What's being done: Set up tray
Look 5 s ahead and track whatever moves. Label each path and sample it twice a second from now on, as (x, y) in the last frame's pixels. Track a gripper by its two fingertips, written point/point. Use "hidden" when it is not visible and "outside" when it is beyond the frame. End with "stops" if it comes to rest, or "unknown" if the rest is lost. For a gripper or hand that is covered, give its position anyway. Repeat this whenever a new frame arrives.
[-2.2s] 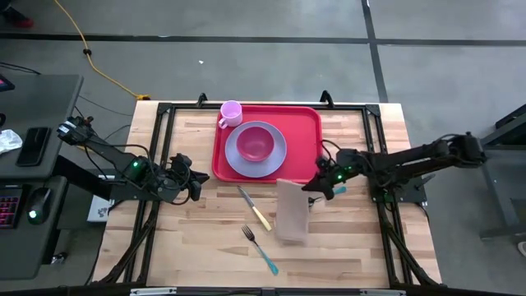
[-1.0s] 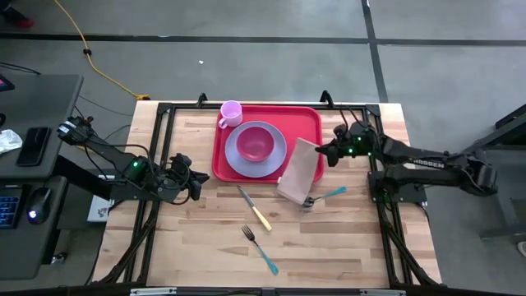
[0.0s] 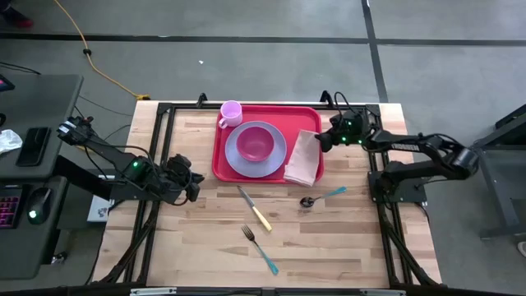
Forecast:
folded white napkin: (302, 158) (298, 151) stops
robot's left gripper: (202, 176)/(205, 178) (200, 175)/(202, 178) (200, 177)/(202, 180) (201, 175)/(203, 177) (202, 175)/(204, 178) (202, 175)/(204, 178) (203, 175)/(204, 178) (209, 180)/(210, 183) (216, 188)/(217, 191) (219, 195)/(219, 198) (218, 204)/(219, 208)
robot's right gripper: (313, 136)/(313, 136) (305, 128)/(305, 128) (305, 128)/(305, 128) (305, 127)/(305, 127) (304, 125)/(305, 124) (303, 121)/(307, 117) (310, 122)/(314, 118) (323, 139)/(325, 133) (332, 171)/(332, 164) (322, 189)/(321, 181) (317, 198)/(316, 191)

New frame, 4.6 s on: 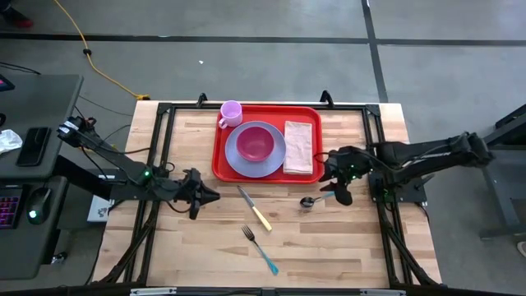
robot's left gripper: (220, 195)/(220, 199) (218, 205)/(218, 209) (214, 210)/(215, 214) (213, 211)/(214, 215) (217, 210)/(217, 213) (218, 213)/(218, 215) (220, 222)/(220, 224) (229, 240)/(229, 241) (243, 249)/(245, 250) (242, 229)/(245, 230) (237, 227)/(240, 228)
robot's right gripper: (319, 190)/(318, 183) (315, 200)/(313, 192) (304, 201)/(302, 193) (301, 211)/(299, 203) (294, 209)/(293, 201) (289, 212)/(288, 204) (288, 211)/(287, 203) (288, 209)/(288, 201) (293, 219)/(290, 210) stops

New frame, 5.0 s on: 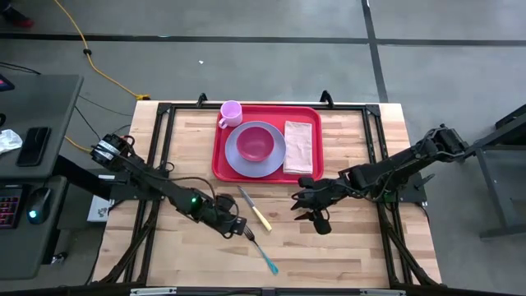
fork with teal handle: (261, 250) (261, 250) (261, 250) (258, 247) (258, 246) (261, 246) (263, 247) (276, 243) (286, 227) (289, 210) (291, 200)
robot's left gripper: (237, 227)/(240, 228) (233, 224)/(240, 227) (235, 219)/(243, 224) (239, 220)/(247, 226) (240, 224)/(247, 229) (242, 228)/(244, 229) (246, 229)/(246, 229) (255, 229)/(255, 229) (265, 214)/(265, 214) (268, 193)/(268, 193) (269, 182)/(269, 182)
robot's right gripper: (295, 220)/(292, 212) (294, 219)/(292, 211) (294, 219)/(292, 211) (294, 219)/(292, 211) (294, 219)/(292, 211) (294, 219)/(292, 211) (294, 219)/(292, 211) (295, 222)/(293, 215) (297, 224)/(295, 216) (294, 210)/(294, 201) (290, 198)/(290, 190)

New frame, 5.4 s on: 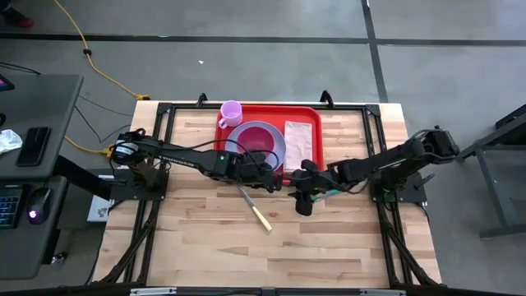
fork with teal handle: (293, 191) (293, 190) (294, 189) (296, 187) (296, 186) (296, 185) (297, 184) (297, 183) (298, 180) (302, 171) (303, 157)
robot's left gripper: (272, 178)/(272, 178) (269, 178)/(270, 178) (274, 182)/(274, 182) (275, 180)/(276, 180) (275, 179)/(275, 179) (275, 179)/(275, 179) (276, 179)/(277, 179) (275, 177)/(278, 178) (275, 173)/(278, 173) (271, 160)/(275, 160) (234, 138)/(237, 140)
robot's right gripper: (287, 195)/(288, 187) (284, 192)/(285, 184) (285, 188)/(287, 180) (287, 187)/(288, 182) (288, 185)/(288, 185) (289, 184)/(289, 184) (289, 184)/(289, 184) (290, 183)/(290, 183) (292, 181)/(292, 181) (295, 173)/(295, 173) (295, 154)/(295, 154)

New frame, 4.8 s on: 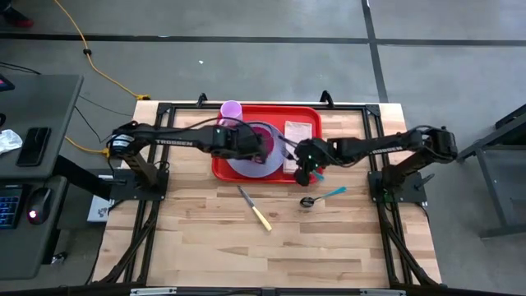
fork with teal handle: (304, 164) (301, 147) (299, 141) (298, 141) (297, 145) stops
robot's left gripper: (250, 149)/(254, 150) (214, 123)/(217, 125) (194, 112)/(198, 115) (189, 108)/(193, 110) (185, 106)/(189, 108) (192, 107)/(195, 109) stops
robot's right gripper: (295, 163)/(295, 163) (293, 143)/(293, 143) (294, 136)/(294, 136) (294, 135)/(294, 135) (293, 140)/(293, 140) (295, 142)/(295, 142) stops

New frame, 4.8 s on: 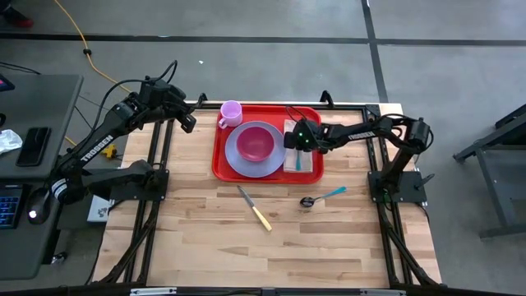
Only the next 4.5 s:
robot's left gripper: (191, 106)/(194, 109) (191, 106)/(194, 109) (191, 106)/(194, 109) (190, 107)/(193, 110) (190, 108)/(193, 110) (190, 117)/(192, 119) (188, 132)/(190, 135) (181, 138)/(183, 139) (182, 128)/(185, 130) (197, 132)/(199, 134)
robot's right gripper: (294, 145)/(294, 145) (294, 144)/(295, 144) (294, 144)/(295, 144) (297, 143)/(298, 143) (305, 137)/(306, 137) (312, 139)/(312, 139) (318, 147)/(318, 147) (325, 164)/(325, 164) (329, 172)/(329, 172) (330, 176)/(330, 175)

